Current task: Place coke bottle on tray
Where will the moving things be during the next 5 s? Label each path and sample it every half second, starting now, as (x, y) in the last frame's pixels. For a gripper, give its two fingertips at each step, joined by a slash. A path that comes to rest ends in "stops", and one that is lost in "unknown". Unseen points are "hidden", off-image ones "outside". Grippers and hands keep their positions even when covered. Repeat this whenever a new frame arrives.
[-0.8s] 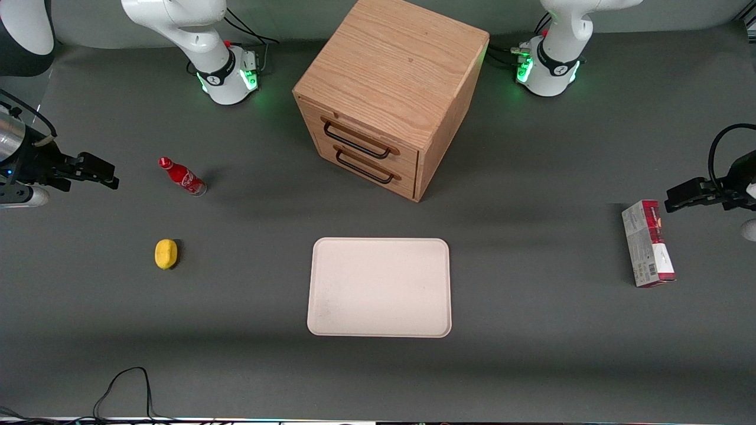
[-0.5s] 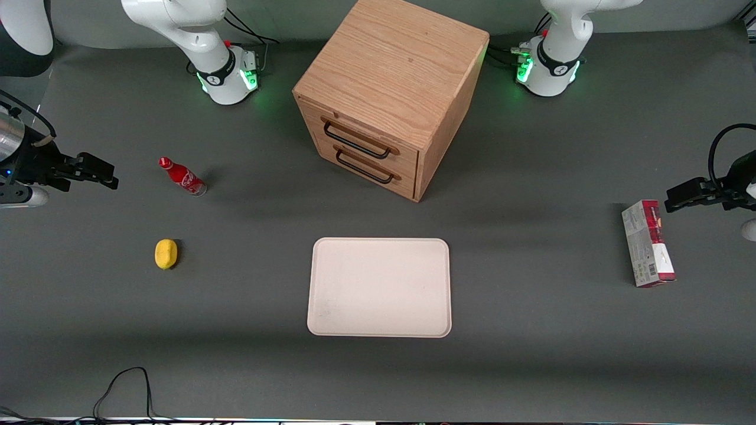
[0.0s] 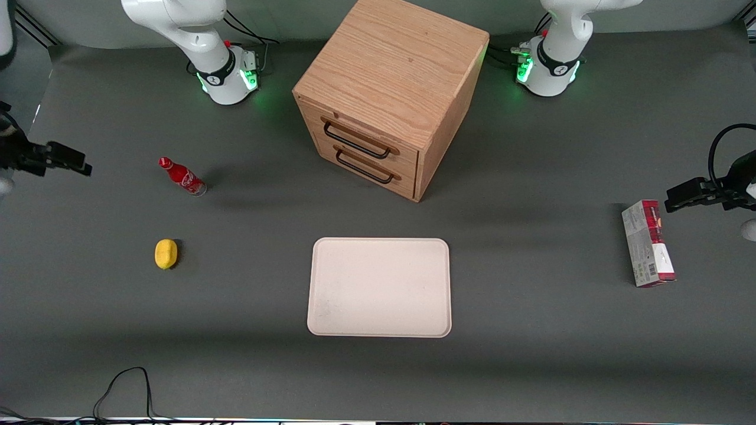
red coke bottle: (184, 177) (184, 177) (184, 177) (184, 177) (184, 177) (184, 177) (184, 177) (184, 177) (184, 177) (184, 177) (146, 161)
gripper: (48, 172)/(90, 172) (75, 121)/(112, 120) (90, 109)/(128, 106) (112, 133)/(147, 130) (132, 154)/(164, 152) (146, 162)/(177, 160) (150, 166)/(180, 164) (152, 167)/(182, 165) (159, 169)/(182, 167) (166, 169)/(176, 168) (130, 157)/(142, 156)

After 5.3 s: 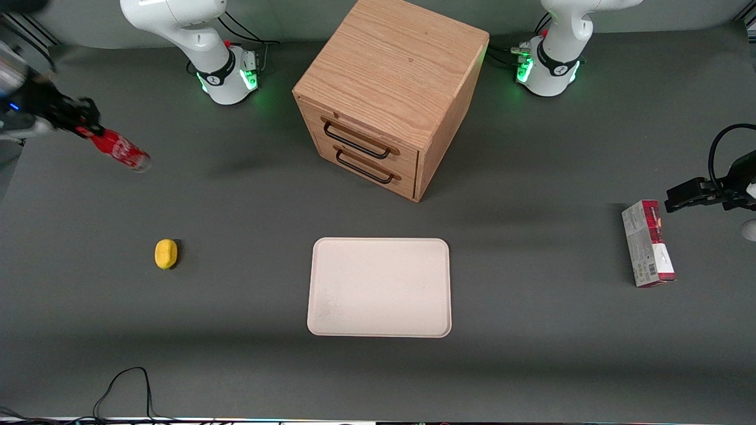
red coke bottle: (119, 149) (96, 147) (162, 183) (229, 218) (292, 253) (307, 281) (321, 306) stops
gripper: (87, 134)/(101, 133) (60, 130)/(76, 128) (138, 211)/(154, 206) (246, 227)/(261, 219) (277, 249)/(292, 240) (307, 293)/(319, 286) (313, 300)/(324, 294) (302, 304)/(333, 287) (260, 253)/(303, 232) (160, 209)/(209, 196) (76, 191)/(123, 185)

